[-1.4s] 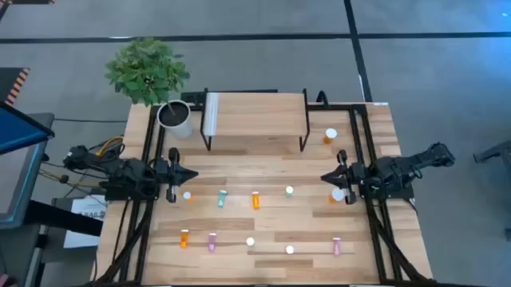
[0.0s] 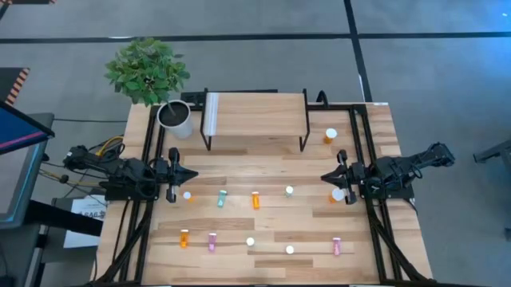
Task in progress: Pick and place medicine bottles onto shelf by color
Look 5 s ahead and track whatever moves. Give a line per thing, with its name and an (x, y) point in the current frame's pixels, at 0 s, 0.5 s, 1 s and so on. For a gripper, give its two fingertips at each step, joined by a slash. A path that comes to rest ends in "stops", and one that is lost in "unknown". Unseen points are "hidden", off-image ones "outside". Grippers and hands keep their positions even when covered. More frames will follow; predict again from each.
robot's right gripper: (321, 180)/(321, 177) (321, 180)/(321, 177) (321, 180)/(321, 177) (321, 180)/(321, 177) (321, 180)/(321, 177) (321, 180)/(321, 177) (321, 180)/(321, 177) (321, 180)/(321, 177) (321, 180)/(321, 177) (322, 179)/(322, 176) (331, 167)/(331, 164)

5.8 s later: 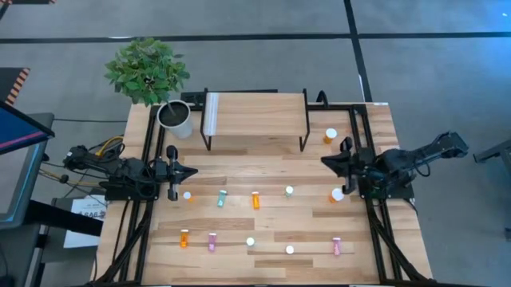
green medicine bottle with white cap: (289, 191) (289, 191) (289, 191) (289, 191) (289, 191) (289, 191) (289, 191) (289, 191) (287, 190) (280, 177) (279, 137)
robot's right gripper: (320, 161)/(320, 158) (309, 168)/(309, 166) (295, 183)/(297, 179) (287, 185)/(293, 175) (286, 194)/(291, 183) (286, 192)/(292, 181) (285, 193)/(291, 183) (286, 194)/(290, 186) (285, 193)/(288, 187) (273, 185)/(275, 179) (275, 131)/(279, 125)

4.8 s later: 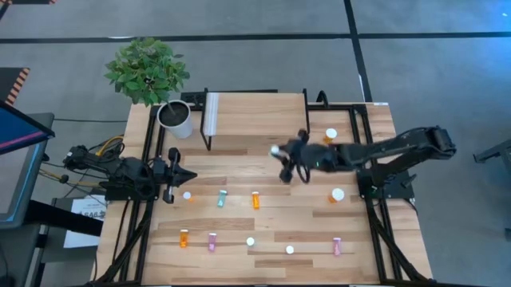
green medicine bottle with white cap: (275, 151) (288, 108) (289, 99) stops
robot's right gripper: (271, 152)/(274, 146) (283, 104)/(288, 99) (285, 102)/(290, 98) (285, 102)/(290, 97) (283, 103)/(292, 96) (287, 100)/(296, 93) (282, 115)/(290, 106) (263, 194)/(263, 179) (255, 234)/(254, 220) (250, 249)/(249, 234) (251, 249)/(250, 235)

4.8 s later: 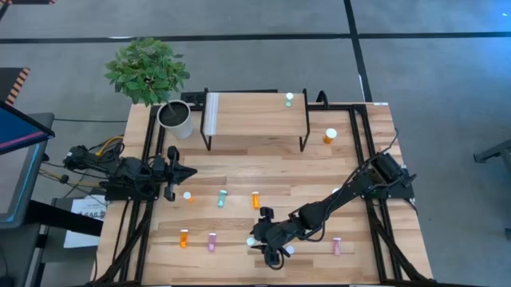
teal medicine bottle with white cap: (251, 242) (251, 242) (251, 242) (251, 242) (251, 242) (251, 242) (251, 242) (251, 238) (252, 234) (256, 220) (272, 166)
robot's right gripper: (251, 249)/(251, 235) (251, 250)/(251, 236) (250, 250)/(250, 236) (249, 250)/(248, 237) (248, 249)/(248, 236) (250, 249)/(249, 236) (250, 250)/(249, 237) (249, 251)/(248, 239) (248, 248)/(248, 241) (251, 223)/(250, 215) (268, 156)/(270, 149)

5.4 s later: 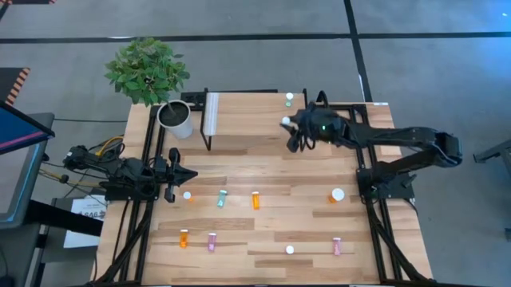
teal medicine bottle with white cap: (286, 123) (290, 114) stops
robot's left gripper: (198, 174)/(198, 174) (198, 174)/(198, 174) (198, 173)/(198, 173) (198, 173)/(198, 173) (198, 173)/(198, 173) (198, 173)/(198, 173) (199, 176)/(199, 178) (207, 178)/(207, 185) (217, 187)/(218, 194) (218, 192)/(223, 204) (218, 193)/(224, 206)
robot's right gripper: (279, 124)/(283, 118) (284, 114)/(289, 109) (285, 115)/(290, 110) (284, 117)/(289, 110) (285, 118)/(292, 110) (294, 120)/(301, 111) (285, 152)/(288, 139) (289, 160)/(293, 147) (291, 169)/(294, 155) stops

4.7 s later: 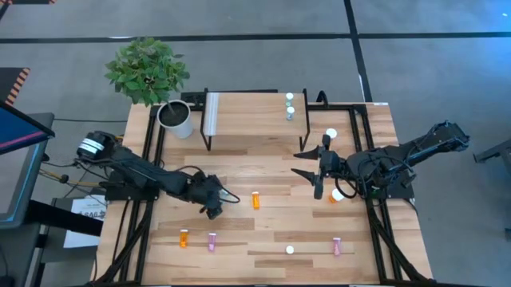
teal medicine bottle with white cap: (221, 199) hidden hidden hidden hidden hidden (250, 201) (250, 196) (248, 185) stops
robot's left gripper: (215, 191)/(222, 203) (217, 193)/(222, 205) (221, 196)/(222, 199) (217, 194)/(219, 202) (216, 196)/(220, 206) (219, 199)/(220, 202) (242, 199)/(242, 203) (250, 195)/(249, 200) (248, 187)/(248, 192) stops
robot's right gripper: (291, 170)/(294, 155) (291, 170)/(294, 155) (291, 170)/(294, 155) (291, 169)/(294, 155) (291, 165)/(294, 151) (291, 165)/(294, 151) (286, 170)/(289, 156) (272, 184)/(272, 169) (257, 189)/(256, 174) (251, 191)/(250, 171) (245, 192)/(244, 175)

